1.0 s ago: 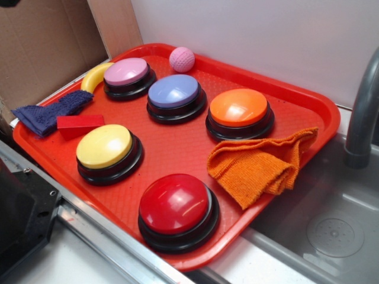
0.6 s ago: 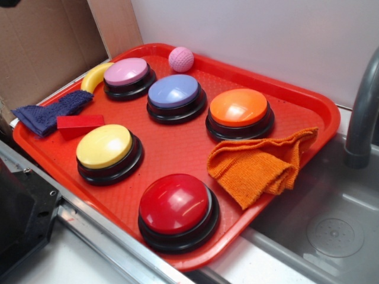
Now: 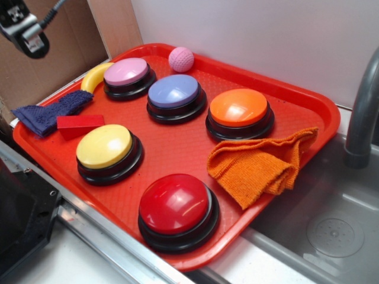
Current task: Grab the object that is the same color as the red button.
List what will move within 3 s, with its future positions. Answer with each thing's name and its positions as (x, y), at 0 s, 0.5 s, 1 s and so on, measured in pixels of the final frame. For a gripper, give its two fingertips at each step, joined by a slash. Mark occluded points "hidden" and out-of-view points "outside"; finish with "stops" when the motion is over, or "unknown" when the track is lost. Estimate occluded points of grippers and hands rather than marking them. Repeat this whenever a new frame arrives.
red rectangular block: (80, 125) (80, 125) (80, 125) (80, 125) (81, 124) (79, 126) (69, 86)
robot's right gripper: (25, 38)/(44, 50) (44, 61)/(60, 78) (58, 87)/(71, 105) (71, 108)/(79, 128) (74, 115)/(79, 134) (74, 116)/(79, 132) (64, 81)/(75, 92)

